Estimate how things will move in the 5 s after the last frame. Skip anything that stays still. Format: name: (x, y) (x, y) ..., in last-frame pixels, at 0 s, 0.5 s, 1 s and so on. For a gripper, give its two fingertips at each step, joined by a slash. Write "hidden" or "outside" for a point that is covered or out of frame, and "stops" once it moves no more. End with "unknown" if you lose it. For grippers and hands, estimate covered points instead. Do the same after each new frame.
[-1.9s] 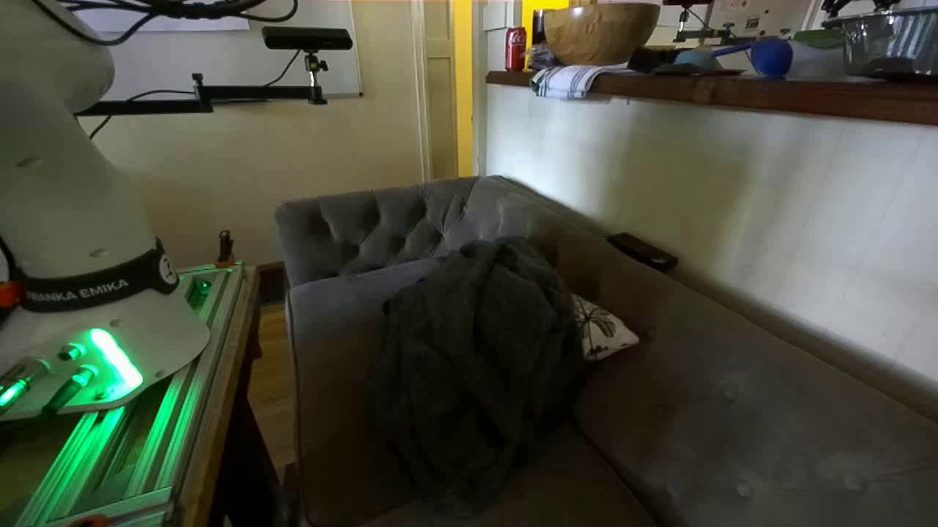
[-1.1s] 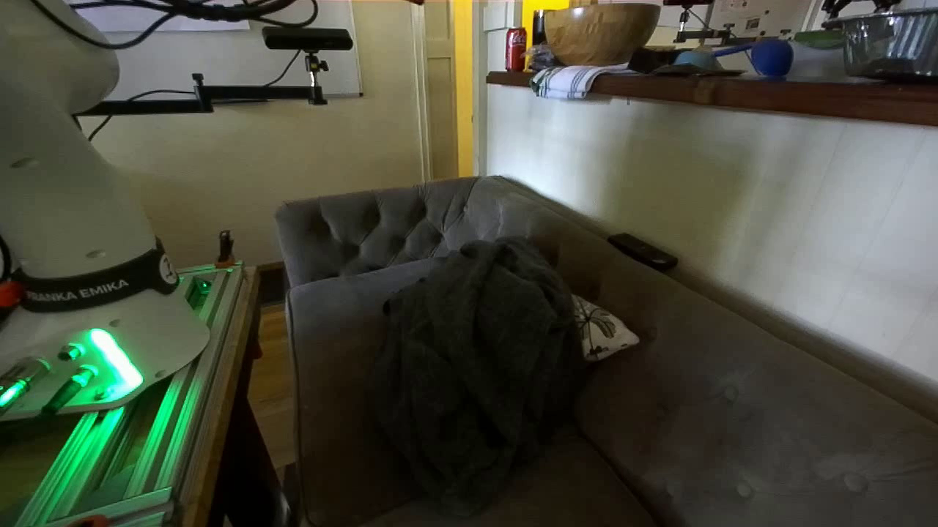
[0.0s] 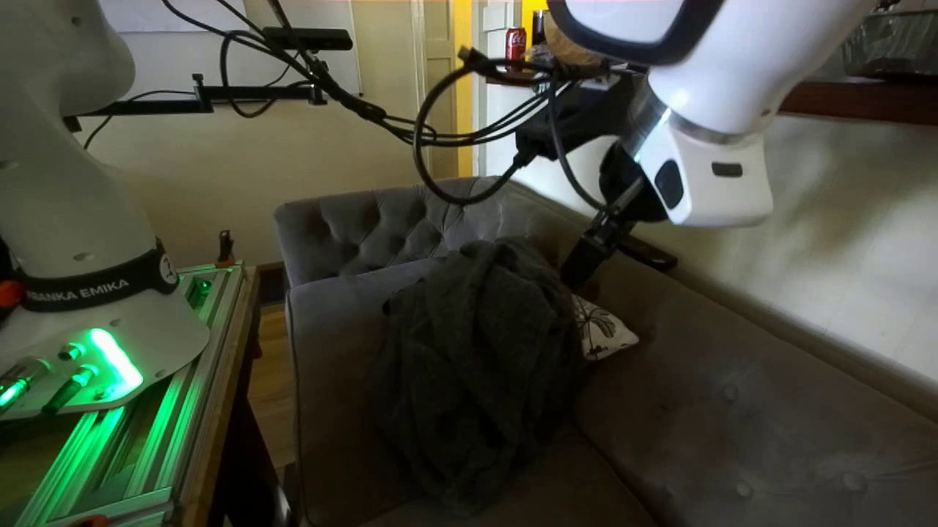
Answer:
gripper: (570, 286)/(606, 243) (571, 314)/(613, 275) (557, 370)/(600, 341) (561, 427)/(606, 402) (548, 427)/(590, 405) (530, 437)/(571, 416) (507, 454)/(546, 433) (509, 434)/(539, 417) (511, 415)/(522, 409) (522, 426)/(523, 425) (551, 425)/(553, 424)

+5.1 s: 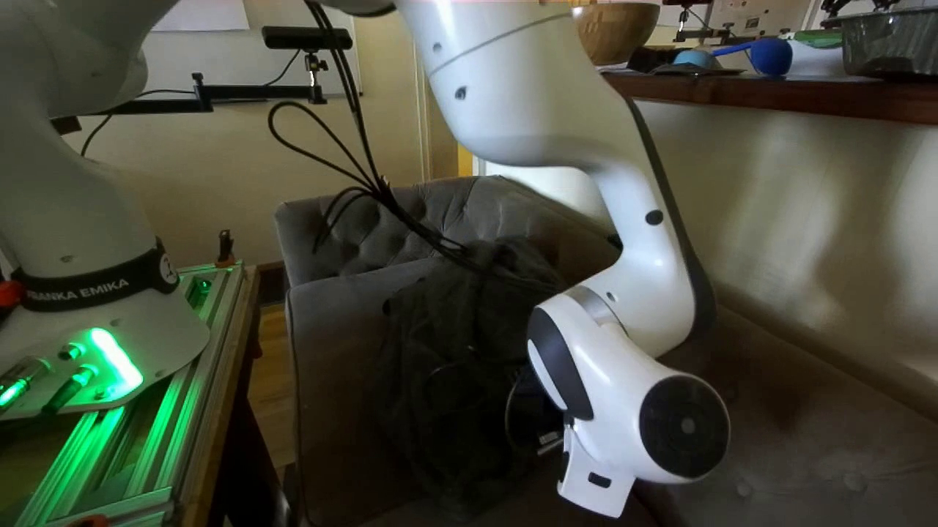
dark grey blanket: (478, 367) (476, 367) (478, 367) (478, 367) (477, 365) (476, 356) (475, 349) (475, 343) (475, 335) (476, 328) (476, 324)
gripper: (558, 424)/(560, 423) (551, 409)/(553, 408) (513, 355)/(515, 354) (495, 328)/(497, 327) (481, 246)/(482, 244) (457, 192)/(457, 191) (464, 165)/(464, 164) (465, 115)/(464, 115) (465, 104)/(465, 104) (465, 59)/(464, 59) (442, 49)/(441, 49)

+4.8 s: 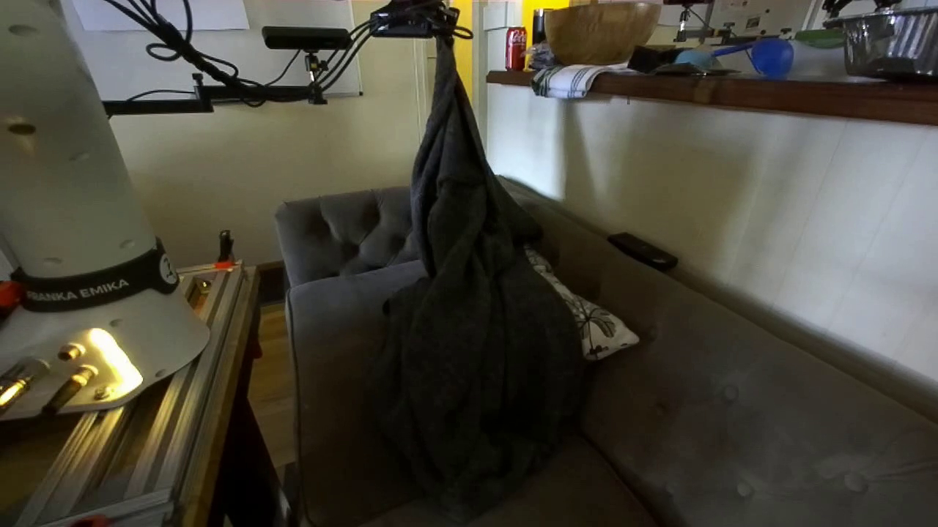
dark grey blanket: (476, 324) (474, 324) (473, 338) (473, 360) stops
gripper: (451, 45)/(450, 45) (433, 47)/(432, 47) (415, 20)/(412, 21) (465, 7)/(444, 15) (495, 62)/(463, 67) (471, 130)/(445, 126) (482, 136)/(459, 128) (488, 217)/(479, 193) (467, 256)/(467, 226) (501, 306)/(517, 266) (485, 372)/(520, 335)

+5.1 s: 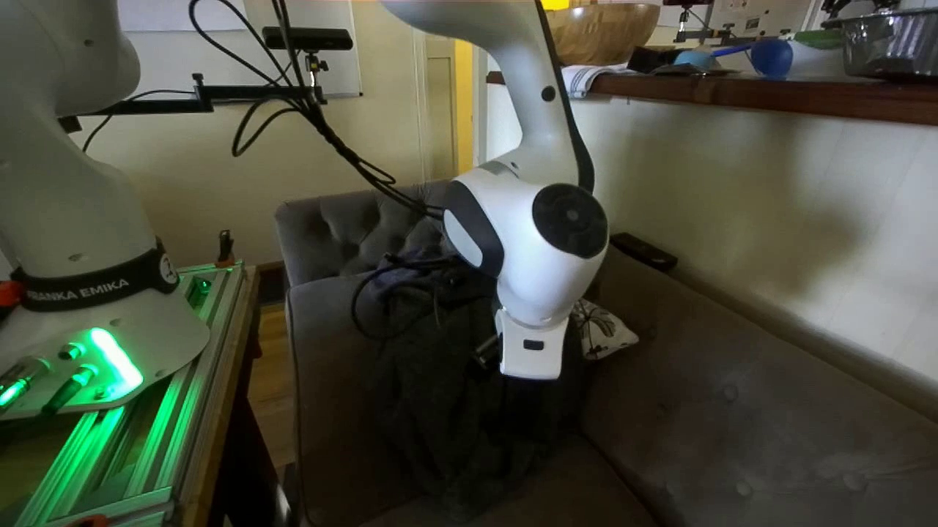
dark grey blanket: (473, 365) (473, 365) (473, 365) (473, 365) (473, 365) (473, 365) (473, 361) (473, 354) (475, 347) (477, 342) (478, 339)
gripper: (484, 376)/(522, 343) (486, 414)/(530, 394) (476, 451)/(522, 433) (468, 443)/(510, 426) (468, 430)/(504, 417) (479, 434)/(495, 428) (512, 436)/(513, 435) (544, 416)/(546, 415) (521, 331)/(522, 330) (483, 291)/(484, 289) (477, 242)/(477, 240)

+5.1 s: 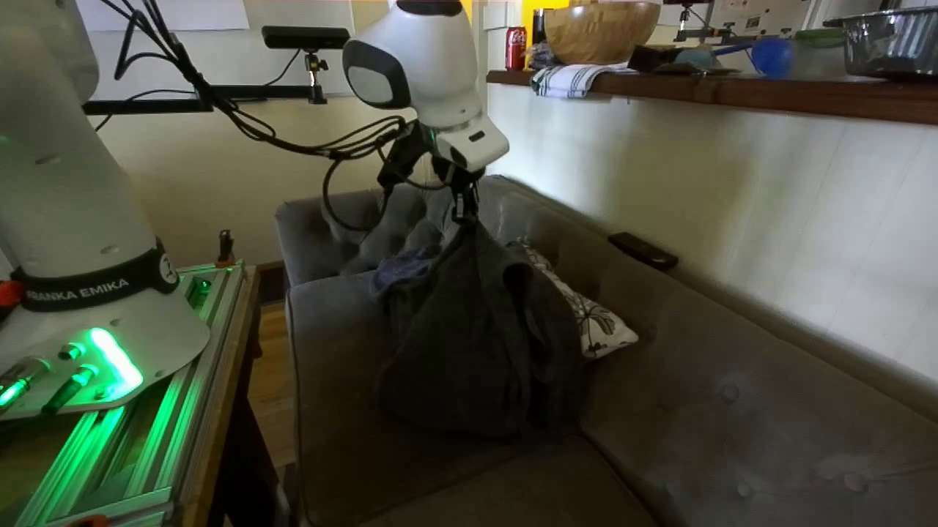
dark grey blanket: (478, 338) (476, 331) (475, 323) (473, 310) (472, 297) (472, 295) (472, 293) (474, 295) (475, 291) (477, 332) (478, 341)
gripper: (474, 233)/(474, 231) (448, 183)/(448, 182) (450, 181)/(450, 180) (461, 135)/(460, 135) (439, 91)/(438, 91) (442, 98)/(440, 98) (437, 83)/(436, 83) (434, 83)/(433, 83) (446, 71)/(444, 72) (460, 50)/(453, 57) (488, 33)/(464, 48)

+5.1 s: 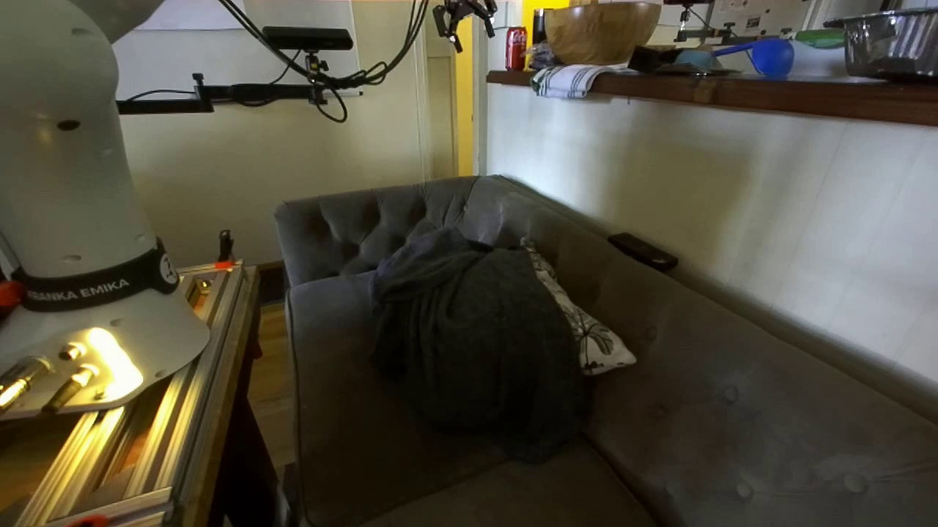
gripper: (493, 37)/(463, 52) (503, 67)/(469, 77) (504, 66)/(470, 76) (560, 44)/(521, 50) (580, 72)/(543, 65) (580, 84)/(545, 76) (612, 118)/(581, 100) (582, 216)/(571, 182) (521, 299)/(530, 261) (529, 294)/(538, 256) (518, 358)/(544, 320)

